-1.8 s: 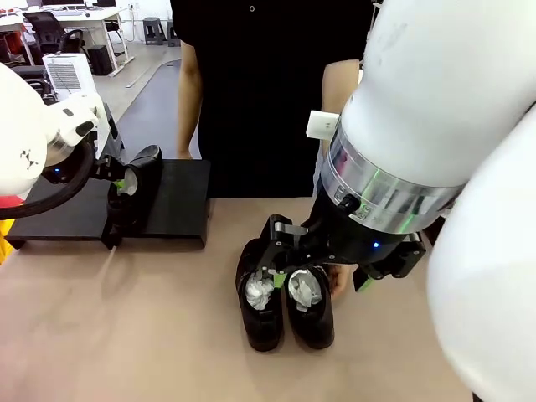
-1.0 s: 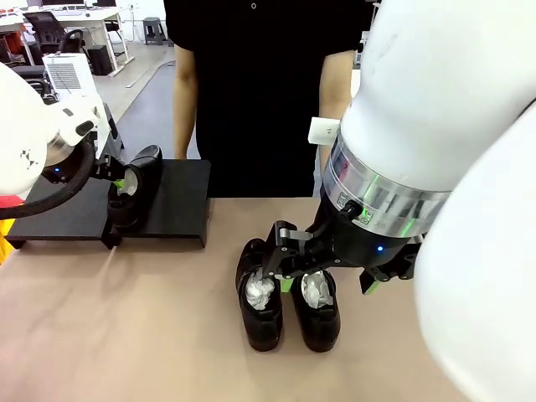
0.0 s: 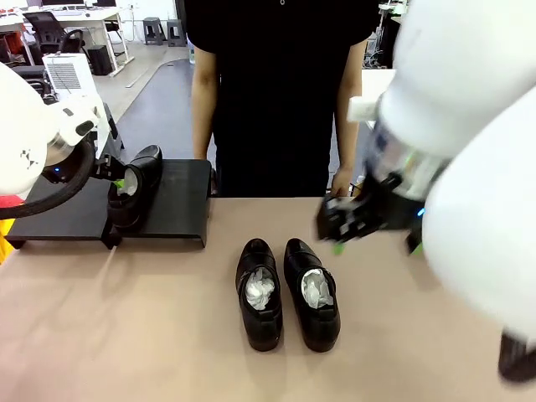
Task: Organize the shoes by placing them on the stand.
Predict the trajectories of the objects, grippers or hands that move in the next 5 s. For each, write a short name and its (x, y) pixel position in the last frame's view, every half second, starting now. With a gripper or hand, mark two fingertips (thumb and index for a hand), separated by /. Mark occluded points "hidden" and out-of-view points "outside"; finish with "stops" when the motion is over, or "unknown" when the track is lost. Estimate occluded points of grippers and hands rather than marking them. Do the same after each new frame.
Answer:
human hand: (332, 198)/(337, 207) (324, 197)/(328, 207) (319, 197)/(322, 207) (317, 197)/(320, 207) (316, 196)/(319, 206) (316, 196)/(319, 206) (315, 195)/(319, 206) (315, 195)/(319, 206) (316, 195)/(320, 205) (318, 194)/(321, 205) (320, 194)/(324, 203)
robot's right gripper: (407, 251)/(337, 249) (431, 232)/(379, 236) (430, 229)/(376, 233) (463, 206)/(417, 212) (447, 211)/(406, 216) (442, 203)/(403, 210) (445, 208)/(410, 212) (442, 214)/(408, 218) (443, 224)/(412, 227) (434, 228)/(420, 230) (431, 228)/(430, 228)

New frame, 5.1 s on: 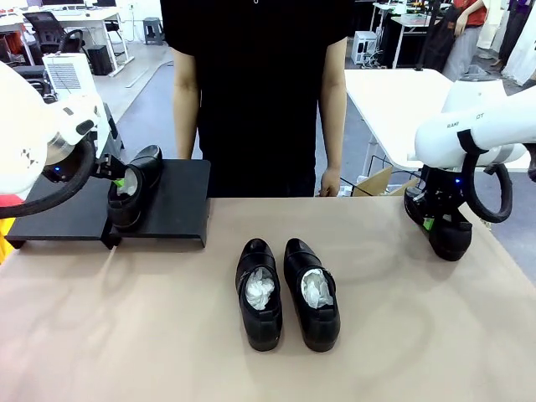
black leather shoe: (438, 223) (446, 209) (460, 209) (449, 206) (422, 196) (393, 192) (330, 204) (268, 223) (215, 264) (192, 295) (195, 310)
robot's right gripper: (431, 228)/(430, 228) (437, 212)/(435, 212) (447, 214)/(445, 214) (447, 216)/(445, 216) (397, 192)/(395, 192) (392, 194)/(389, 194) (354, 188)/(351, 188) (245, 227)/(242, 227) (187, 273)/(185, 274) (169, 315)/(166, 316) (178, 321)/(175, 321)

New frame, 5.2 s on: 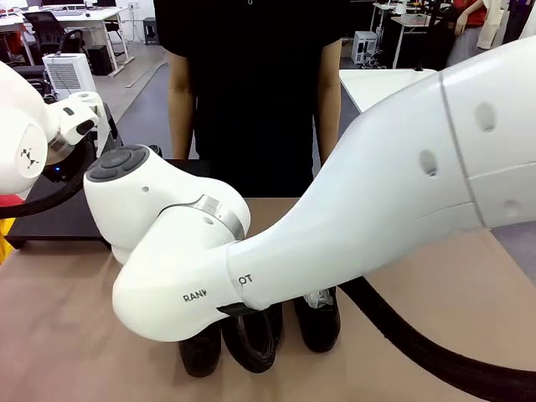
robot's left gripper: (122, 183)/(84, 183) (122, 183)/(84, 183) (122, 183)/(84, 183) (122, 183)/(84, 183) (122, 183)/(84, 183) (122, 183)/(84, 183) (122, 183)/(84, 184) (129, 174)/(91, 173) (158, 215)/(115, 222) (163, 232)/(119, 240) (192, 280)/(143, 285)
robot's right gripper: (182, 325)/(179, 326) (183, 321)/(162, 325) (190, 306)/(143, 310) (194, 308)/(143, 313) (193, 308)/(142, 312) (207, 280)/(155, 285) (311, 242)/(263, 236) (341, 261)/(294, 245) stops

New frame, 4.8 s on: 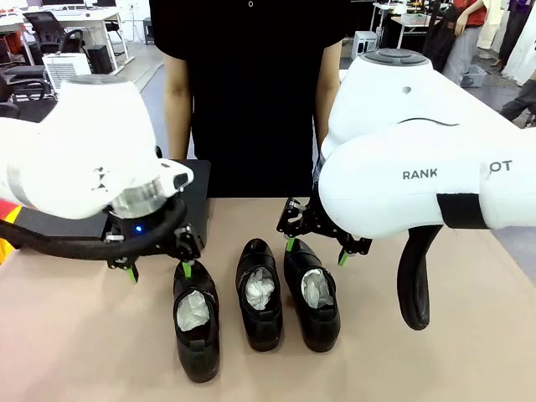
black leather shoe: (197, 320) (197, 320) (197, 320) (197, 320) (195, 320) (194, 320) (194, 320) (193, 310) (183, 256) (169, 222) (169, 206)
robot's left gripper: (186, 271)/(138, 275) (190, 282)/(140, 289) (183, 318)/(131, 325) (184, 306)/(136, 313) (182, 315)/(136, 321) (182, 321)/(154, 325) (183, 323)/(177, 324) (180, 317)/(175, 318) (171, 259)/(167, 258) (156, 218)/(151, 217) (159, 212)/(154, 212)

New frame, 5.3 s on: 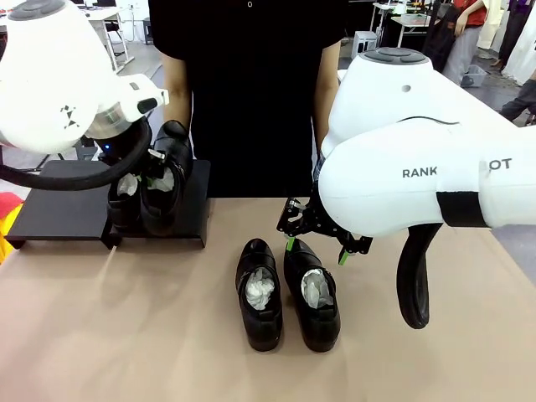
black leather shoe: (166, 178) (172, 173) (178, 168) (180, 173) (181, 177) (181, 181) (181, 186) stops
robot's left gripper: (154, 182)/(150, 182) (165, 177)/(162, 177) (169, 176)/(165, 175) (171, 179)/(168, 179) (171, 183)/(168, 183) (177, 182)/(162, 181) (184, 174)/(154, 172) (189, 164)/(156, 159) (189, 163)/(156, 158) (189, 164)/(156, 158) (204, 153)/(170, 149)

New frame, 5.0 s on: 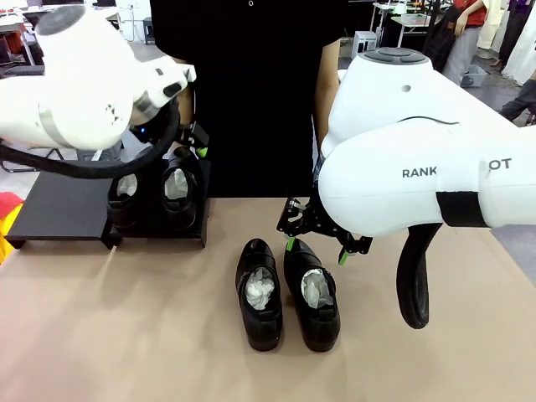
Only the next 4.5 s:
black leather shoe: (260, 294) (260, 294) (260, 294) (260, 294) (260, 294) (260, 294) (260, 294) (260, 294) (233, 291) (178, 312)
robot's left gripper: (204, 153)/(170, 149) (192, 119)/(153, 117) (174, 109)/(134, 107) (179, 113)/(139, 110) (179, 113)/(139, 110) (154, 95)/(111, 95) (159, 100)/(117, 100) (159, 100)/(117, 99) (142, 89)/(98, 91) (105, 74)/(54, 79)
robot's right gripper: (339, 261)/(292, 246) (322, 272)/(273, 263) (290, 293)/(242, 302) (250, 298)/(205, 312) (251, 305)/(207, 319) (253, 300)/(209, 312) (250, 311)/(221, 318) (246, 307)/(240, 308) (226, 306)/(224, 306) (159, 320)/(157, 320)

